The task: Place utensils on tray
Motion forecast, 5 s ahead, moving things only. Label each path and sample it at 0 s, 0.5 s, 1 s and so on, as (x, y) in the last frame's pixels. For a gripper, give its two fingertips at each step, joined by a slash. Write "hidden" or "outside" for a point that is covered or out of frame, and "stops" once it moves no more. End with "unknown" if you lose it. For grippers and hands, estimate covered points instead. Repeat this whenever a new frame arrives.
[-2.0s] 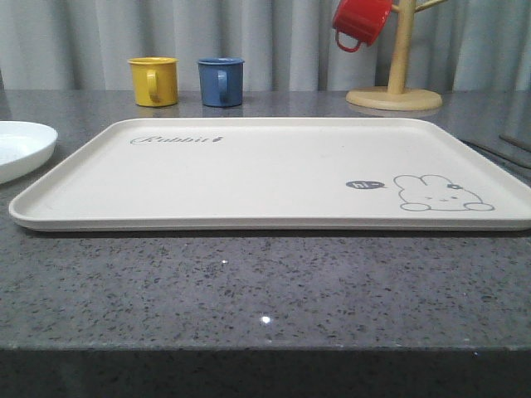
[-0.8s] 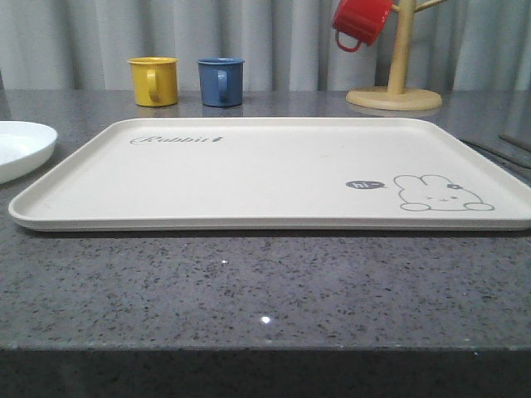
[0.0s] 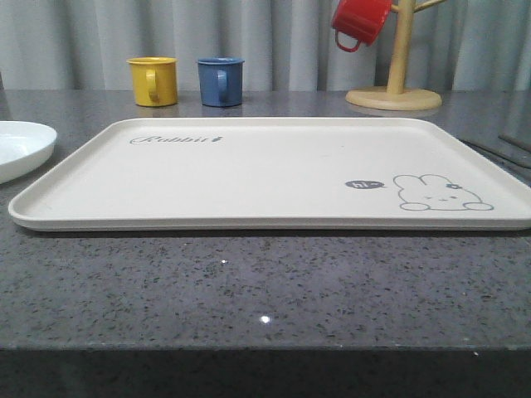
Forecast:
white plate: (22, 149) (22, 149) (22, 149) (22, 149) (22, 149) (15, 144) (29, 94) (94, 42) (182, 131) (197, 158) (197, 160)
left gripper: outside outside outside outside outside (0, 166)/(0, 182) outside (142, 28)/(155, 36) (220, 131)/(239, 143) (236, 154)/(264, 168) (242, 129)/(280, 141)

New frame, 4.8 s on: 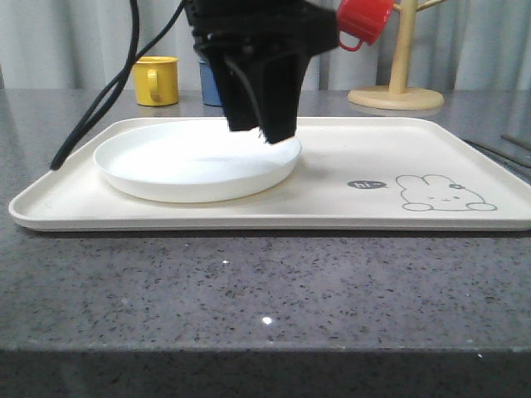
metal fork: (504, 157) (504, 157) (504, 157) (504, 157) (504, 157) (504, 157) (504, 157) (504, 157) (504, 157) (507, 158) (508, 141)
right gripper: outside outside outside outside outside outside outside outside (509, 140)/(529, 141) (509, 162)/(528, 164) (513, 155)/(526, 157)

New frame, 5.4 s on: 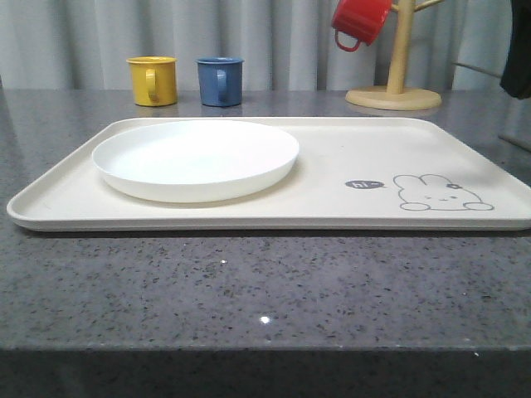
metal fork: (503, 79) (375, 125) (355, 155) (344, 173) stops
pair of metal chopsticks: (518, 143) (518, 143) (518, 143) (518, 143) (518, 143) (518, 143) (518, 143) (518, 143) (518, 143) (518, 143) (497, 138)
right gripper: (513, 96)/(525, 98) (349, 124)/(362, 125) (336, 151)/(349, 152) (325, 167)/(343, 169) (320, 167)/(348, 169) (321, 154)/(360, 156) (373, 99)/(418, 98) (485, 77)/(528, 75) outside outside outside

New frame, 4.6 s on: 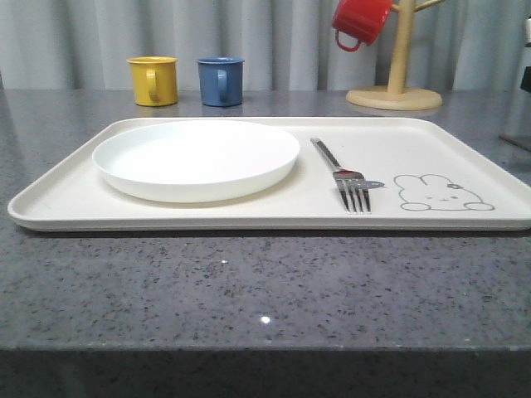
pair of metal chopsticks: (518, 143) (492, 136) (466, 129) (439, 148) (416, 170) (416, 176) stops
right gripper: outside outside (451, 129)/(468, 131) (427, 149)/(445, 151) (403, 168)/(423, 170) (403, 160)/(427, 163) (412, 129)/(437, 130) outside outside outside outside

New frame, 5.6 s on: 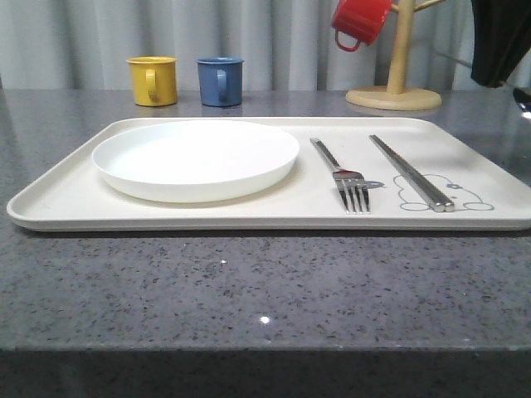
metal spoon: (501, 85) (483, 160) (478, 178) stops
right gripper: (481, 84)/(495, 85) (456, 151)/(469, 153) (440, 164)/(465, 165) outside outside outside outside outside outside outside outside

